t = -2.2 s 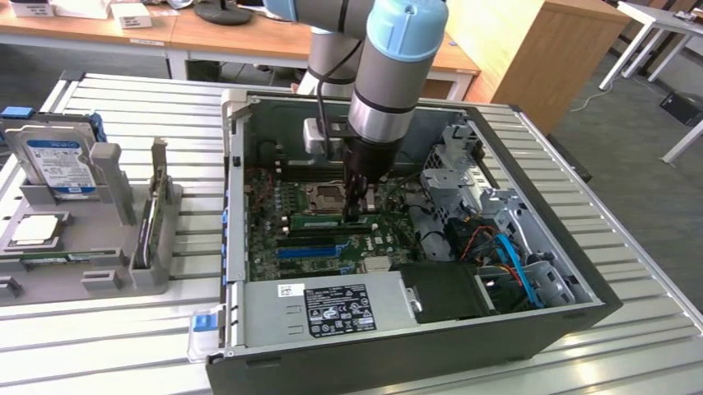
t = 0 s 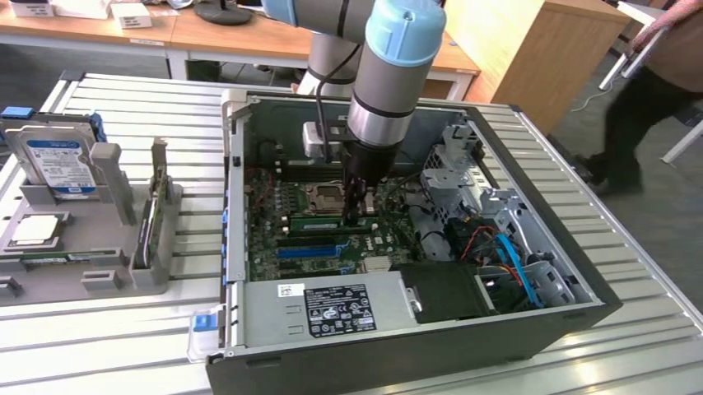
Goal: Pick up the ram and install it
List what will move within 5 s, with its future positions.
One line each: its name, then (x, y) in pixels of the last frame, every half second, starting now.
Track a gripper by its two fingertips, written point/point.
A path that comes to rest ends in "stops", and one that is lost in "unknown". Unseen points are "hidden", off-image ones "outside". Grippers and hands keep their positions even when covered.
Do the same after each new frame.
black robot gripper: (350, 226)/(350, 222) (351, 228)/(350, 219) (352, 227)/(351, 213) (354, 224)/(352, 207) (355, 218)/(353, 202) (357, 214)/(354, 198) (358, 211)/(355, 194) (358, 210)/(356, 193) (358, 210)/(356, 193) (357, 206)/(357, 197) (357, 204)/(357, 200)

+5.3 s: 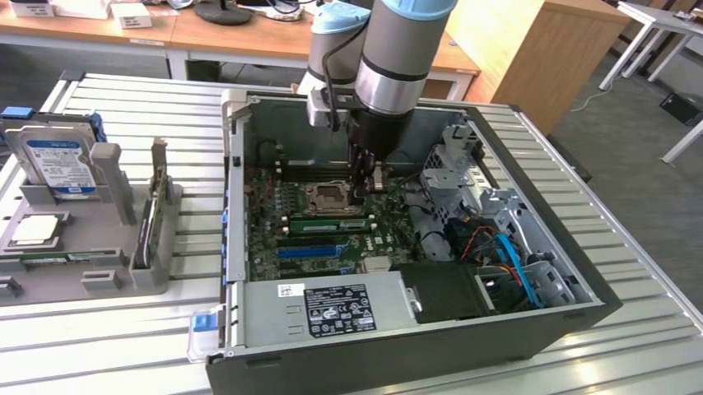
black robot gripper: (357, 204)/(357, 201) (357, 204)/(357, 201) (358, 204)/(358, 201) (360, 204)/(360, 201) (365, 204)/(365, 201) (371, 204)/(371, 201) (376, 204)/(376, 201) stops

